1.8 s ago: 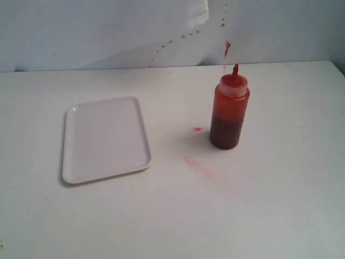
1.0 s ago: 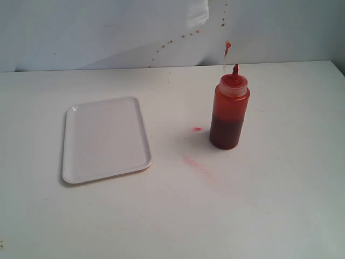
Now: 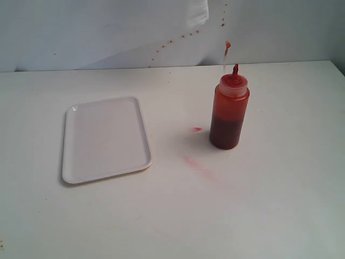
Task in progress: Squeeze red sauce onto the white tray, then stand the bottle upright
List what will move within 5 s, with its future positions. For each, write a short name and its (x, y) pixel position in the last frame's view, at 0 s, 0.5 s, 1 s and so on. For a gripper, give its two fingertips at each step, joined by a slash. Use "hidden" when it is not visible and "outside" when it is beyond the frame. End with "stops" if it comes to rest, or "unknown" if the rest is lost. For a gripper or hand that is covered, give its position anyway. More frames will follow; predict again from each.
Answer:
red sauce squeeze bottle: (229, 111) (229, 111) (229, 111) (229, 111) (229, 111) (229, 111) (229, 111) (231, 111) (226, 93) (176, 76) (105, 61)
robot's left gripper: outside (92, 30)/(92, 30) (170, 115)/(170, 115) (201, 113)/(213, 138) (212, 104)/(232, 129) (217, 107)/(243, 130) (221, 119)/(248, 141) (231, 118)/(248, 135) (228, 100)/(242, 122) (187, 86)/(198, 112) (89, 64)/(107, 90)

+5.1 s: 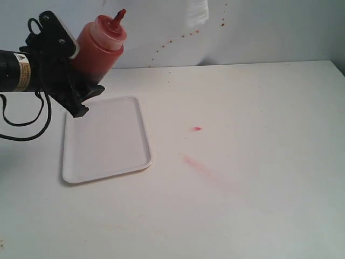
red sauce squeeze bottle: (91, 58) (78, 57) (79, 59) (80, 60) (81, 64) (64, 76) (59, 69) (50, 70) (60, 72) (63, 69) (59, 62)
robot's left gripper: (84, 61)/(103, 88) (66, 58)/(87, 86) (67, 58)/(86, 87) (68, 57)/(85, 88) (69, 56)/(84, 89) (46, 51)/(48, 86) (55, 38)/(44, 69) (49, 39)/(26, 62) (68, 42)/(42, 61) (74, 39)/(48, 58) (71, 32)/(44, 51)
robot's right gripper: outside outside outside outside outside outside outside (123, 43)/(130, 40) (79, 102)/(112, 77) (73, 89)/(109, 64) (57, 87)/(92, 65)

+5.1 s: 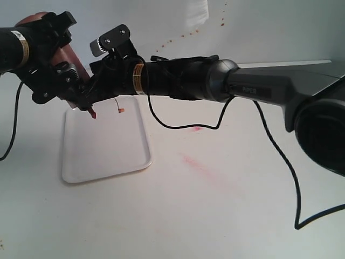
red sauce squeeze bottle: (58, 61) (61, 62) (64, 62) (67, 66) (70, 71) (74, 76) (72, 76) (69, 73) stops
robot's left gripper: (70, 31)/(43, 51) (72, 31)/(45, 50) (73, 31)/(46, 50) (76, 45)/(48, 62) (80, 49)/(52, 65) (80, 49)/(53, 66) (80, 50)/(53, 66) (76, 48)/(48, 64) (76, 48)/(48, 64) stops
robot's right gripper: (54, 88)/(88, 66) (51, 85)/(75, 69) (55, 85)/(79, 68) (53, 95)/(83, 72) (52, 93)/(85, 70) (54, 95)/(76, 77) (54, 100)/(83, 72) (56, 102)/(82, 71) (59, 99)/(78, 76) (59, 99)/(78, 76) (59, 103)/(86, 71)

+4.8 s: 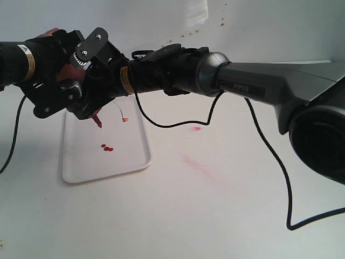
red sauce squeeze bottle: (70, 73) (72, 72) (74, 72) (73, 73) (72, 76) (74, 82) (74, 84) (72, 82) (63, 76) (73, 79) (86, 68)
robot's left gripper: (77, 48)/(48, 64) (81, 47)/(53, 63) (80, 47)/(52, 63) (80, 47)/(52, 63) (80, 53)/(53, 69) (80, 59)/(52, 74) (79, 58)/(51, 74) (80, 58)/(52, 74) (67, 51)/(40, 69) (60, 51)/(45, 80) (61, 52)/(73, 85)
robot's right gripper: (59, 99)/(78, 76) (60, 98)/(86, 65) (61, 94)/(79, 72) (61, 95)/(79, 73) (61, 101)/(79, 77) (64, 109)/(81, 86) (64, 109)/(81, 86) (64, 110)/(90, 77) (71, 116)/(90, 89) (138, 85)/(148, 70) (146, 81)/(156, 67)

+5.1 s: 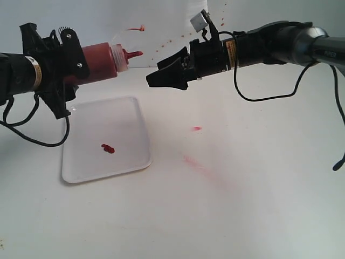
red sauce squeeze bottle: (89, 65) (107, 58) (117, 39) (134, 61) (133, 65) (147, 75) (199, 94) (218, 132) (217, 133) (222, 134) (229, 135)
robot's left gripper: (62, 53)/(75, 86) (94, 64)/(113, 91) (113, 55)/(135, 69) (137, 75)/(154, 85) (143, 78)/(158, 88) (149, 88)/(166, 112) (153, 94)/(167, 122) (136, 83)/(160, 100) (134, 81)/(159, 97) stops
robot's right gripper: (146, 81)/(156, 67) (134, 84)/(144, 70) (123, 63)/(135, 54) (120, 61)/(131, 47) (104, 63)/(114, 52) (119, 70)/(126, 58) (181, 92)/(187, 80) (198, 143)/(198, 120) (191, 144)/(192, 111) (189, 122)/(193, 87) (191, 81)/(199, 38)

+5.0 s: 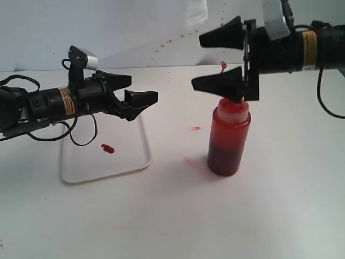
robot's left gripper: (134, 81)/(158, 96) (137, 55)/(158, 79) (130, 22)/(130, 22) outside outside outside outside outside outside outside outside
robot's right gripper: (191, 81)/(199, 38) outside outside outside stops

